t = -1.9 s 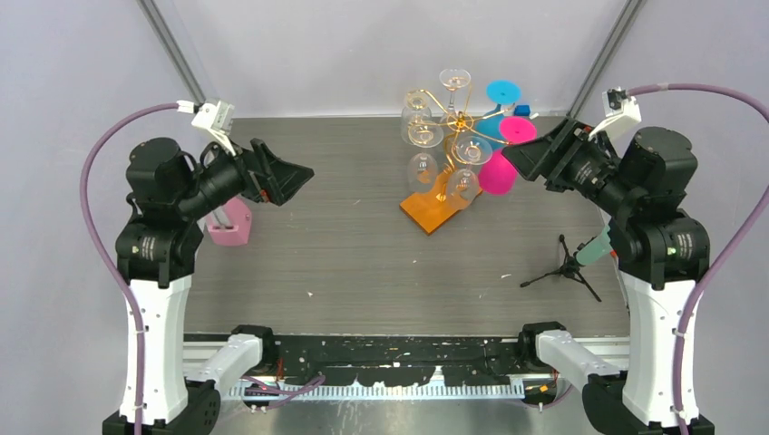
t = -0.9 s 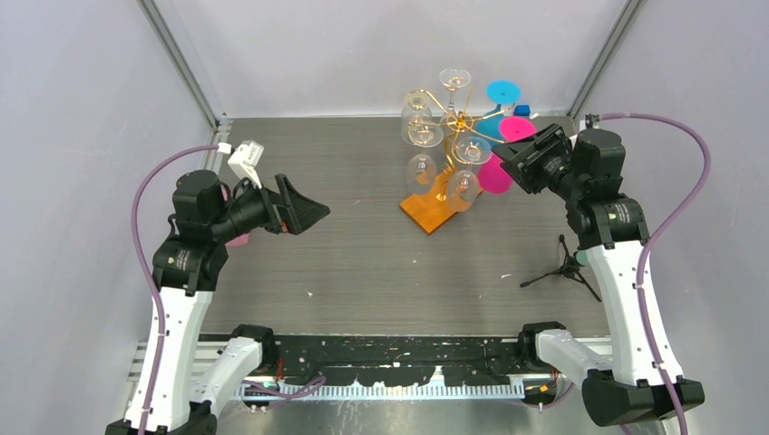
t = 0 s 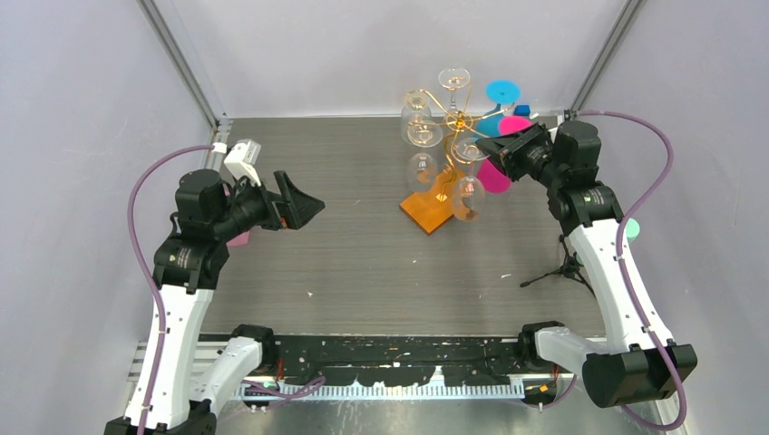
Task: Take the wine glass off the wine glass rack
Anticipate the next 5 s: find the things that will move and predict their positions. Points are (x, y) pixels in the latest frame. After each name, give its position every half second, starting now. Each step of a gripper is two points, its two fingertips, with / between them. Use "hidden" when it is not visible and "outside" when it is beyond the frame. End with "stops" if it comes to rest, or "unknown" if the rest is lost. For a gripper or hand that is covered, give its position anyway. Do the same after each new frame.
clear wine glass: (467, 181) (472, 180) (467, 178) (457, 172) (466, 167) (482, 166) (489, 183) (462, 215) (410, 237) (380, 237) (369, 237)
robot's left gripper: (294, 201)/(323, 202) (290, 202)/(321, 202) (289, 201)/(320, 202) (287, 203)/(318, 203) (286, 204)/(318, 203) (286, 203)/(317, 203) (303, 203)/(327, 207) (357, 209)/(369, 237) (369, 201)/(381, 235) (372, 210)/(380, 233) (381, 216)/(382, 220)
robot's right gripper: (479, 143)/(480, 145) (483, 143)/(484, 144) (479, 143)/(479, 143) (460, 139)/(460, 140) (471, 131)/(471, 131) (493, 130)/(494, 131) (507, 149)/(507, 150) (479, 182)/(479, 182) (405, 202)/(406, 202) (381, 194)/(381, 194) (371, 193)/(372, 193)

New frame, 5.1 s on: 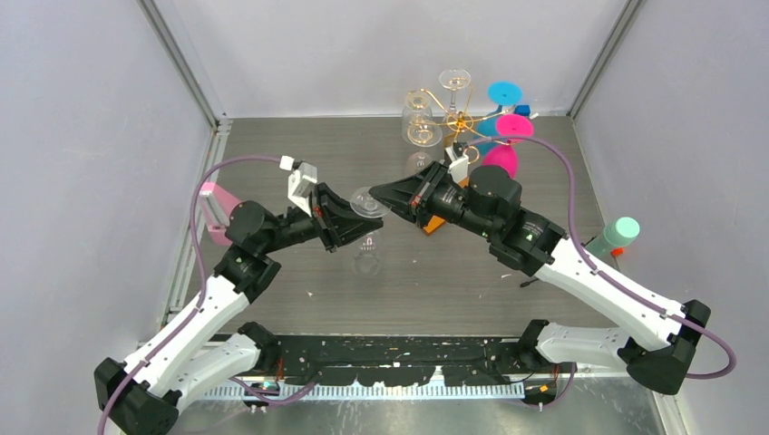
clear wine glass: (368, 237) (358, 231) (319, 184) (298, 172) (291, 172) (298, 176) (329, 177) (335, 212) (350, 215) (370, 187) (367, 182)
robot's left gripper: (381, 217)/(382, 220) (370, 207)/(370, 208) (310, 151)/(311, 151) (278, 140)/(278, 139) (269, 141)/(269, 140) (270, 164)/(272, 148) (255, 208)/(283, 199) (226, 227)/(265, 216) (220, 236)/(258, 225) (225, 239)/(263, 228) (232, 239)/(271, 228)
robot's right gripper: (371, 193)/(372, 193) (375, 173)/(382, 195) (375, 169)/(385, 184) (338, 181)/(343, 192) (324, 183)/(324, 186) (327, 181)/(327, 181) (336, 182)/(336, 182) (328, 215)/(329, 215) (343, 217)/(344, 217) (360, 189)/(361, 189) (354, 188)/(365, 184)

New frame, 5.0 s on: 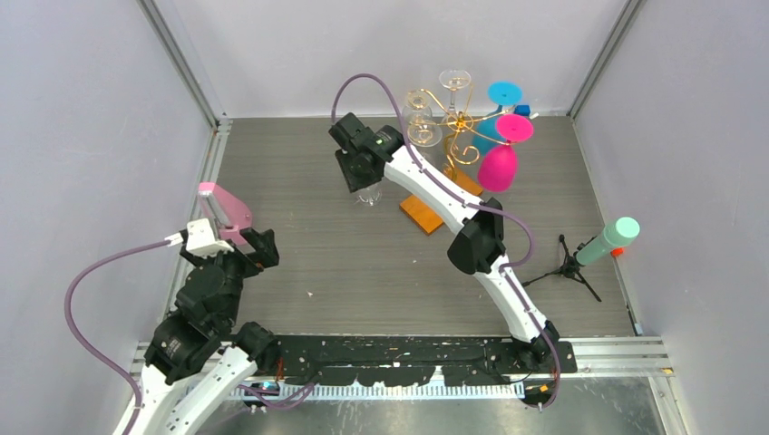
robot's left gripper: (232, 239)/(271, 228) (236, 238)/(275, 228) (239, 237)/(278, 228) (278, 220)/(315, 227) (359, 166)/(384, 165) (393, 120)/(414, 111) (406, 122)/(418, 116) (408, 127)/(417, 121) (410, 133)/(418, 126) (415, 134)/(420, 126) (417, 134)/(418, 133)
robot's right gripper: (355, 189)/(364, 185) (350, 177)/(367, 170) (341, 165)/(361, 157) (350, 127)/(364, 123) (429, 147)/(445, 144) (464, 167)/(475, 166) (471, 171)/(479, 171) (471, 176)/(479, 176) stops

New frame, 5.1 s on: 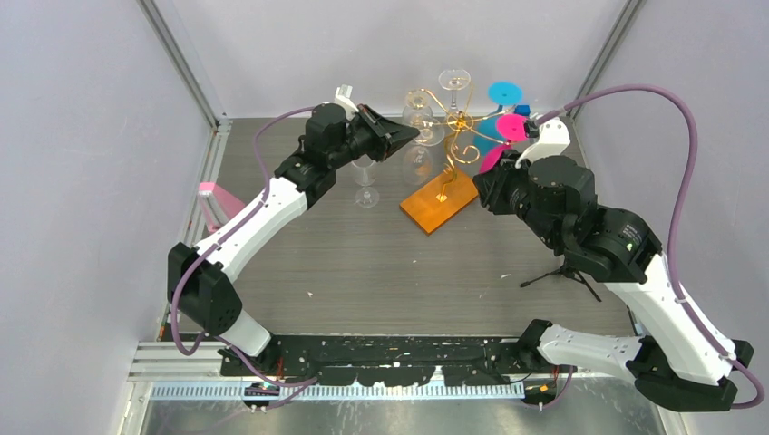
clear wine glass: (421, 154) (417, 151) (420, 149) (425, 147) (424, 152) (411, 170) (380, 177) (356, 183) (354, 200) (352, 210) (354, 212)
robot's left gripper: (417, 133)/(418, 132) (412, 129)/(412, 128) (401, 120)/(401, 120) (413, 120)/(413, 119) (427, 128)/(427, 127) (411, 151)/(411, 150) (366, 160)/(366, 160) (333, 164)/(333, 163) (325, 185)/(325, 184) stops
robot's right gripper: (476, 178)/(483, 178) (480, 175)/(486, 175) (480, 175)/(486, 175) (479, 175)/(486, 176) (476, 174)/(486, 175) (453, 175)/(473, 176) (415, 193)/(440, 191) (395, 197)/(411, 204) (359, 216)/(372, 196) (341, 219)/(355, 195) (340, 196)/(342, 193)

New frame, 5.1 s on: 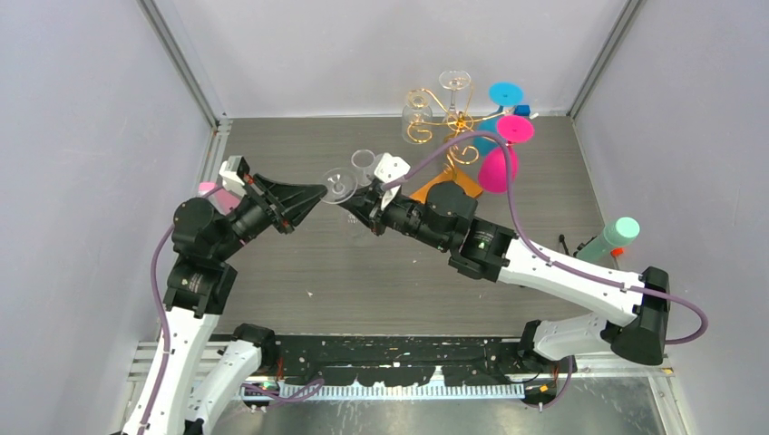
clear wine glass: (354, 213) (361, 200) (376, 175) (364, 177) (355, 178) (353, 175) (345, 167) (313, 148) (301, 159) (315, 174) (322, 177)
robot's left gripper: (326, 188)/(326, 187) (324, 199)/(318, 179) (323, 201)/(319, 183) (328, 196)/(317, 178) (328, 188)/(319, 179) (322, 182)/(320, 180) (329, 168)/(328, 167) (310, 143)/(311, 142) (304, 166)/(306, 166) (325, 171)/(327, 172) (328, 171)/(331, 171)
robot's right gripper: (340, 195)/(341, 194) (345, 181)/(346, 180) (394, 143)/(395, 143) (383, 146)/(383, 147) (374, 147)/(375, 148) (374, 148)/(374, 148) (375, 149)/(382, 154) (399, 152)/(410, 157) (400, 160)/(415, 164) (422, 155)/(438, 160) (430, 155)/(448, 160)

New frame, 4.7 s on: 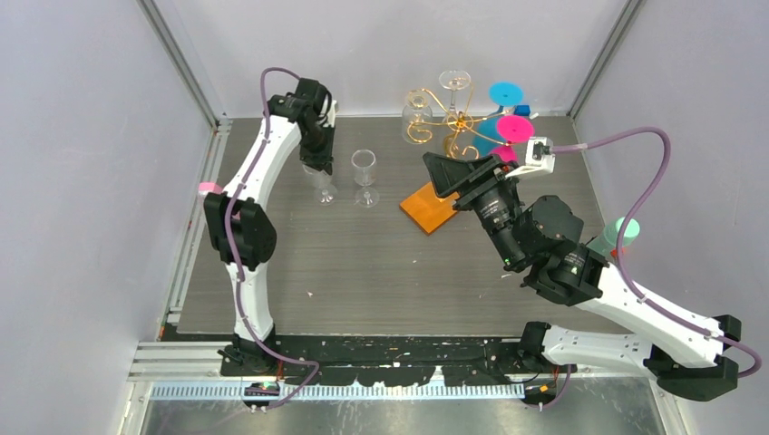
pink wine glass: (503, 159) (503, 159) (503, 159) (503, 159) (503, 159) (507, 163) (513, 163) (519, 160) (522, 160) (513, 156) (505, 147)
robot's left gripper: (327, 172)/(329, 172) (325, 169)/(333, 170) (310, 146)/(336, 148) (289, 149)/(327, 156) (294, 183)/(329, 190) stops
robot's right gripper: (427, 154)/(443, 159) (432, 155)/(449, 160) (443, 148)/(464, 154) (468, 101)/(512, 106) (521, 92)/(557, 107) (512, 112)/(536, 131) (513, 122)/(527, 135) (520, 123)/(520, 124) (525, 128)/(525, 128) (516, 122)/(516, 122) (509, 114)/(509, 114)

